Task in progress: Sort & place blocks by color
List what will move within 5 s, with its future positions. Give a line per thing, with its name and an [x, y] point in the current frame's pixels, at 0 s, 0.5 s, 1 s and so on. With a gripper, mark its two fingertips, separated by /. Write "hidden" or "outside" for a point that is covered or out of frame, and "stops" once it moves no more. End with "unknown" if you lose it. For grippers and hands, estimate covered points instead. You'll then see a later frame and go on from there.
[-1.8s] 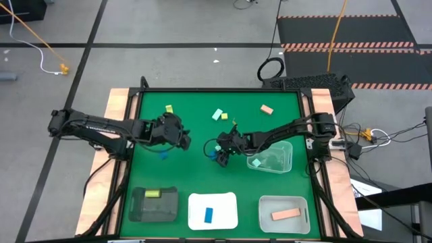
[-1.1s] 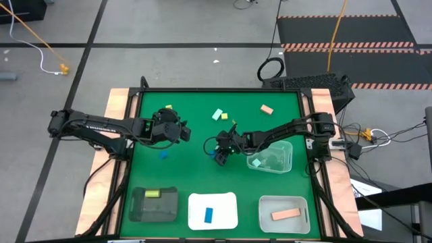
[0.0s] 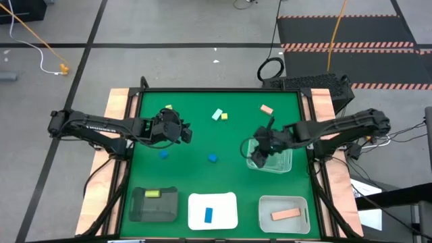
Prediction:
small blue block: [163, 155] [163, 155] [163, 155] hidden hidden hidden hidden hidden hidden hidden [209, 207]
robot's left gripper: [184, 120]/[190, 123] [184, 126]/[190, 130] [152, 144]/[157, 150] [159, 149]/[164, 155] [158, 149]/[165, 157] [159, 152]/[165, 157] [159, 154]/[163, 157] [174, 148]/[178, 150] [206, 168]/[207, 172] [202, 206]/[201, 211] [204, 203]/[203, 214]
robot's right gripper: [251, 153]/[254, 150] [266, 160]/[270, 155] [263, 162]/[270, 153] [260, 161]/[267, 151] [258, 161]/[264, 151] [256, 162]/[262, 152] [254, 162]/[260, 152] [254, 162]/[259, 151] [249, 159]/[253, 148] [245, 158]/[249, 146] [244, 153]/[247, 141]

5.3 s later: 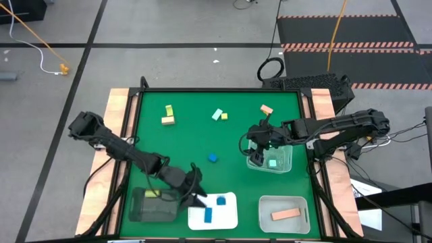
thick peach block: [168, 121] [168, 121] hidden [168, 121] [168, 121] [170, 120] [175, 121] [181, 124] [192, 125] [204, 127] hidden
robot's left gripper: [208, 196]/[207, 206] [190, 148]/[195, 154] [171, 127]/[177, 133] [164, 117]/[169, 125] [160, 117]/[164, 124] [162, 116]/[166, 123] [172, 117]/[174, 125] [177, 123]/[178, 128] [183, 125]/[185, 129] [204, 122]/[206, 127] [207, 128]/[208, 133]
robot's right gripper: [244, 151]/[247, 139] [243, 146]/[247, 134] [240, 135]/[245, 124] [241, 123]/[247, 113] [240, 119]/[247, 110] [240, 119]/[247, 110] [240, 119]/[247, 110] [240, 119]/[247, 110] [237, 125]/[243, 118] [217, 124]/[221, 124] [211, 130]/[216, 131]

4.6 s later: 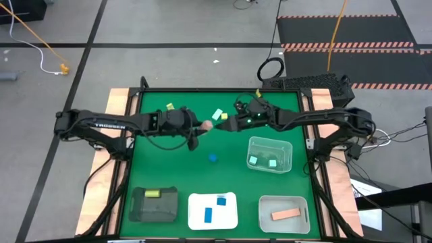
thick peach block: [206, 127] hidden hidden hidden [250, 157] [266, 178] [282, 202] [282, 212] [277, 216] stops
robot's left gripper: [205, 125]/[207, 130] [208, 128]/[210, 133] [216, 126]/[217, 131] [216, 125]/[219, 135] [211, 126]/[215, 137] [207, 123]/[213, 133] [207, 123]/[213, 133] [205, 123]/[212, 132] [199, 124]/[206, 133] [169, 113]/[181, 115] [167, 108]/[178, 109]
robot's right gripper: [215, 126]/[218, 126] [211, 129]/[216, 131] [212, 129]/[216, 131] [214, 133]/[216, 133] [233, 141]/[235, 140] [273, 186]/[274, 183] [286, 203]/[287, 198] [287, 214]/[287, 208] [286, 220]/[282, 211] [274, 209]/[270, 200] [255, 175]/[252, 166]

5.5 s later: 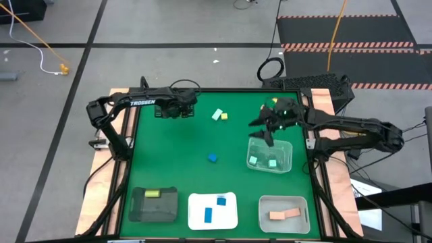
yellow arch block: hidden hidden [171, 110] [171, 112] [169, 117] [167, 120] [167, 121] [167, 121] [174, 116] [186, 161] [168, 182]
robot's left gripper: [170, 115]/[181, 114] [170, 113]/[180, 109] [169, 114]/[179, 110] [171, 111]/[174, 110] [172, 114]/[173, 114] [166, 120]/[173, 119] [162, 123]/[170, 122] [165, 126]/[169, 125] [174, 117]/[179, 116] [184, 164]/[188, 165] [148, 202]/[153, 204]
robot's right gripper: [248, 135]/[248, 126] [258, 108]/[259, 98] [264, 93]/[268, 83] [268, 89]/[272, 79] [268, 88]/[272, 80] [268, 90]/[271, 81] [267, 92]/[271, 84] [267, 92]/[271, 84] [266, 91]/[271, 84] [255, 98]/[260, 91] [249, 107]/[255, 101]

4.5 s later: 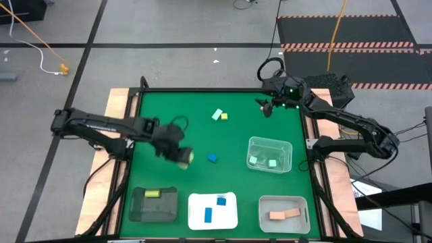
yellow arch block: [186, 161] [168, 182] [149, 203] [142, 212] stops
robot's left gripper: [184, 164]/[188, 165] [148, 202]/[153, 204] [137, 202]/[145, 206] [147, 202]/[153, 207] [173, 190]/[179, 192] [195, 157]/[201, 157] [202, 139]/[206, 139] stops
robot's right gripper: [255, 98]/[260, 91] [249, 107]/[255, 101] [237, 116]/[243, 110] [227, 117]/[233, 111] [228, 110]/[233, 102] [250, 114]/[256, 107] [261, 108]/[268, 104] [264, 114]/[271, 109] [264, 108]/[271, 103] [267, 111]/[274, 106] [269, 108]/[271, 106]

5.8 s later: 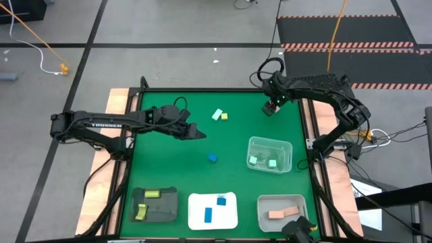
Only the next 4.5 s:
small peach block: [275, 108] [275, 108] [275, 108] hidden hidden [281, 201] [281, 212] [277, 217] stops
robot's left gripper: [202, 137]/[206, 137] [202, 137]/[206, 137] [202, 137]/[206, 137] [202, 136]/[207, 136] [203, 127]/[208, 129] [203, 126]/[207, 129] [201, 128]/[205, 132] [201, 138]/[202, 146] [207, 148]/[204, 158] [217, 149]/[214, 158]
robot's right gripper: [267, 106]/[272, 101] [270, 107]/[276, 103] [272, 108]/[275, 106] [270, 106]/[273, 104] [271, 146]/[273, 144] [279, 200]/[278, 195] [281, 212]/[280, 207] [274, 211]/[273, 203] [264, 190]/[264, 182] [261, 178]/[261, 169]

